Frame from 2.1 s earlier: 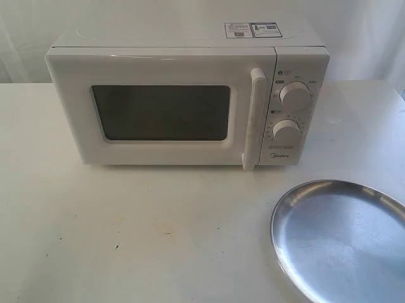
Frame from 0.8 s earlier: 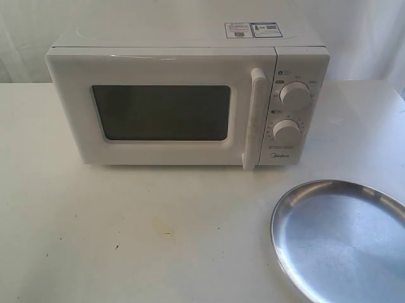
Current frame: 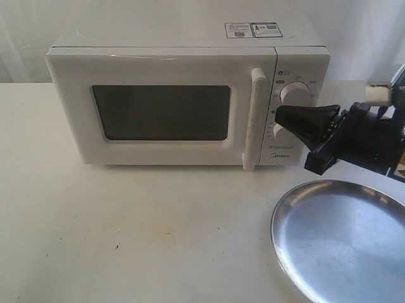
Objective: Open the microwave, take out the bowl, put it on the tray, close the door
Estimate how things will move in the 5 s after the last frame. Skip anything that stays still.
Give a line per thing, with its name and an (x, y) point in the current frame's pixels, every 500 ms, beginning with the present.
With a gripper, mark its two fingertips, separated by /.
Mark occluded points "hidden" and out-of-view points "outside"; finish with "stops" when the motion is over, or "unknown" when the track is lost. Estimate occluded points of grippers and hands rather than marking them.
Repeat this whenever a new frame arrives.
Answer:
robot's right gripper: (276, 112)/(276, 112) (272, 108)/(274, 107) (250, 116)/(266, 99) (248, 109)/(255, 102) (246, 113)/(252, 106) (246, 118)/(251, 111) (232, 169)/(232, 169) (257, 120)/(257, 120) (257, 117)/(270, 102) (246, 111)/(250, 106) (245, 112)/(249, 107)

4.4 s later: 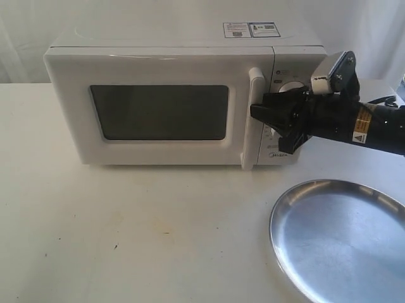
white microwave door: (164, 107) (160, 107) (156, 106) (154, 106) (151, 105) (151, 105) (153, 106) (156, 106) (160, 107) (163, 107) (166, 107)
robot's right gripper: (246, 112)/(255, 101) (245, 112)/(250, 107) (237, 115)/(240, 111) (233, 119)/(235, 116) (228, 121)/(230, 117) (233, 111)/(237, 106) (274, 106)/(274, 106) (258, 193)/(258, 193) (254, 172)/(254, 172) (281, 125)/(281, 125) (282, 128)/(282, 128)

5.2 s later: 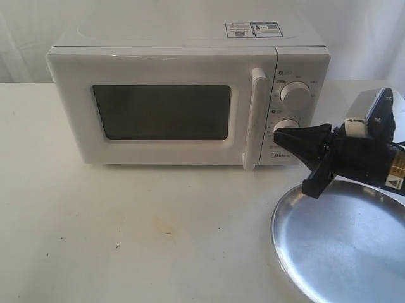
white microwave door: (166, 107) (166, 107) (166, 107) (162, 107) (158, 107) (155, 106) (158, 106) (162, 106) (164, 107) stops
robot's right gripper: (274, 135)/(274, 135) (272, 126)/(278, 119) (246, 139)/(261, 121) (241, 134)/(251, 121) (241, 129)/(244, 124) (235, 144)/(235, 143) (215, 163)/(215, 163) (264, 129)/(264, 129) (247, 154)/(247, 154) (264, 135)/(275, 128) (240, 127)/(262, 109)

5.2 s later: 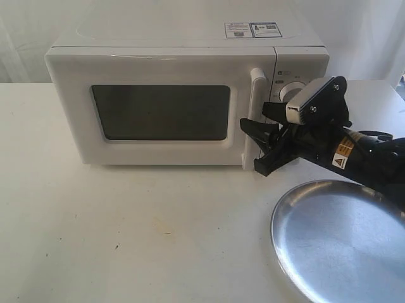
white microwave door: (166, 107) (166, 107) (163, 116) (154, 135) (145, 146) (138, 154) (120, 167) (90, 181) (64, 187) (56, 188) (59, 188)
robot's right gripper: (237, 124)/(256, 108) (234, 119)/(243, 111) (235, 125)/(242, 117) (221, 180)/(224, 171) (278, 200)/(278, 200) (269, 121)/(269, 121) (187, 177)/(187, 177) (185, 145)/(185, 145) (157, 134)/(170, 110) (149, 124)/(160, 101) (154, 120)/(156, 117)

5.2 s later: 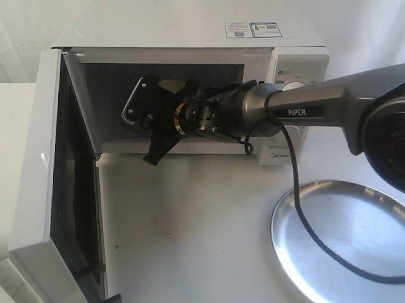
white microwave door: (61, 187) (61, 187) (59, 188) (58, 188) (59, 188) (79, 179) (150, 138) (165, 107) stops
cream bowl: (170, 101) (237, 149) (306, 199) (362, 239) (362, 239) hidden (362, 239) stops
robot's right gripper: (149, 125)/(151, 122) (204, 172)/(207, 169) (321, 237)/(325, 235) (304, 225)/(324, 213) (81, 132)/(81, 132) (8, 109)/(8, 109) (182, 72)/(182, 72) (161, 75)/(161, 75) (100, 276)/(100, 276) (216, 138)/(216, 138) outside

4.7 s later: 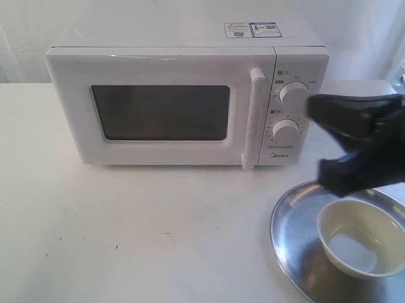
robot's right gripper: (313, 101)/(313, 101) outside outside outside outside outside outside outside stops

